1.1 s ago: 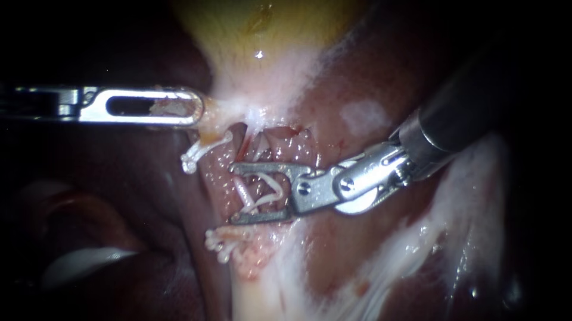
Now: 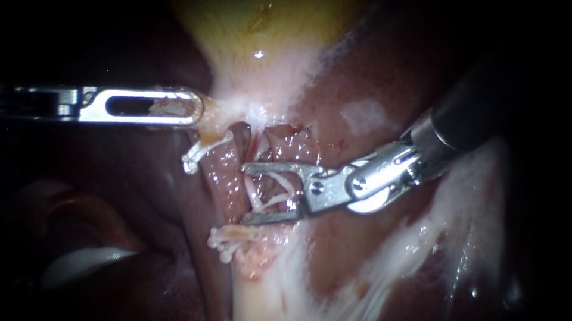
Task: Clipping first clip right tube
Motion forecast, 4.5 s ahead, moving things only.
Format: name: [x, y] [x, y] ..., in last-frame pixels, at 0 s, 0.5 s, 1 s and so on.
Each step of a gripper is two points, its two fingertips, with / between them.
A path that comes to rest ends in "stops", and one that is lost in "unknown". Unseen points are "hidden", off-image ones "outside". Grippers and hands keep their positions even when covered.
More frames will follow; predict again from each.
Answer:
white surgical clip: [273, 192] [287, 188] [293, 189] [296, 192] [298, 192] [288, 195] [272, 199] [266, 206] [262, 215] [257, 225]
thin pink tube: [249, 171] [262, 171] [267, 171] [269, 171] [270, 171] [270, 171] [268, 171] [265, 172] [262, 173] [259, 175]
right gripper: [243, 168]/[243, 220] [259, 164]/[258, 217] [266, 166]/[263, 217] [270, 171]/[266, 219] [274, 174]/[268, 218] [261, 179]/[257, 222] [244, 185]/[240, 226] [236, 192]/[233, 234] [229, 202]/[231, 244] [223, 212]/[228, 255]

